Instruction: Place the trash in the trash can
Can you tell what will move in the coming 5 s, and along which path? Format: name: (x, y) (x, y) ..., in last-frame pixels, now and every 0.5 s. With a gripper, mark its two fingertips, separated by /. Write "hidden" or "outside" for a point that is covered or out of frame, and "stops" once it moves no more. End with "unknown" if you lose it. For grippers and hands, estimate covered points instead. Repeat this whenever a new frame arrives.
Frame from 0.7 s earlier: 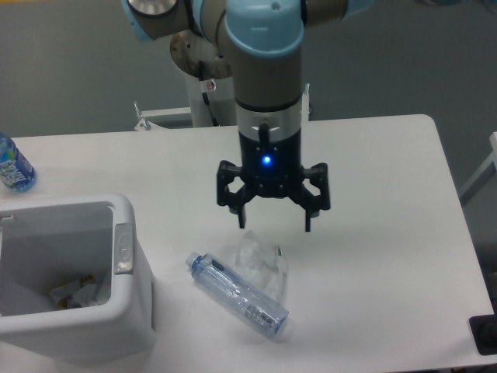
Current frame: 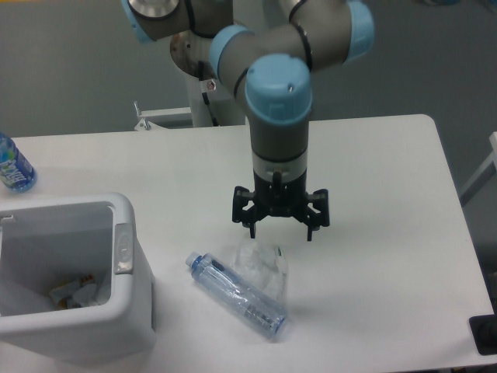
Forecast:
crumpled white plastic bag: (260, 269) (260, 269) (261, 269) (270, 270) (286, 274) (224, 285) (93, 263) (87, 273) (81, 283) stops
black two-finger gripper: (252, 237)/(310, 239) (233, 243)/(283, 246) (247, 245)/(273, 247) (273, 245)/(279, 246) (301, 245)/(306, 246) (250, 243)/(256, 244) (136, 224)/(147, 225) (150, 251)/(184, 250) (165, 278)/(221, 274) (215, 314)/(268, 303) (243, 332)/(290, 316)

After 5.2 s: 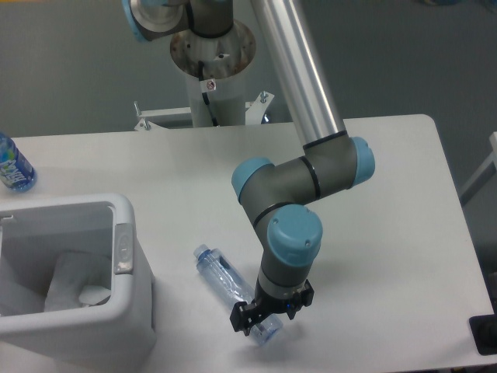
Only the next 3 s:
clear empty plastic bottle: (238, 298) (243, 296) (249, 294) (261, 300) (258, 299) (125, 283) (84, 274)
black two-finger gripper: (246, 334)/(292, 318) (248, 334)/(286, 320) (249, 333)/(280, 323) (259, 340)/(292, 329) (251, 331)/(296, 322) (94, 306)/(153, 303) (8, 275)/(79, 304)

